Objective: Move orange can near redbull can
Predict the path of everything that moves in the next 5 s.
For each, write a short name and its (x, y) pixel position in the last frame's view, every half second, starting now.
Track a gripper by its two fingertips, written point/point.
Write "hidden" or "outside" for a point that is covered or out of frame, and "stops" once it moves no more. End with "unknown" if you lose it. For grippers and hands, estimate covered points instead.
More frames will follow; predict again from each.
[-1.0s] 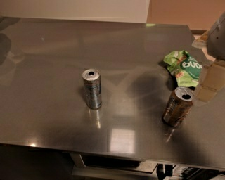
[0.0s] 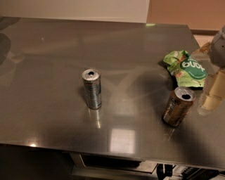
orange can: (179, 107) (179, 107) (178, 107) (176, 107) (175, 107) (160, 98) (143, 94) (126, 95) (115, 97) (114, 96) (113, 96)
robot gripper: (192, 57)/(202, 113) (186, 69)/(198, 125) (181, 77)/(192, 125) (177, 83)/(184, 119) (172, 89)/(176, 112) (158, 80)/(160, 103) (139, 77)/(140, 99) (123, 79)/(124, 101) (112, 81)/(113, 103) (112, 77)/(113, 106) (111, 74)/(113, 108)

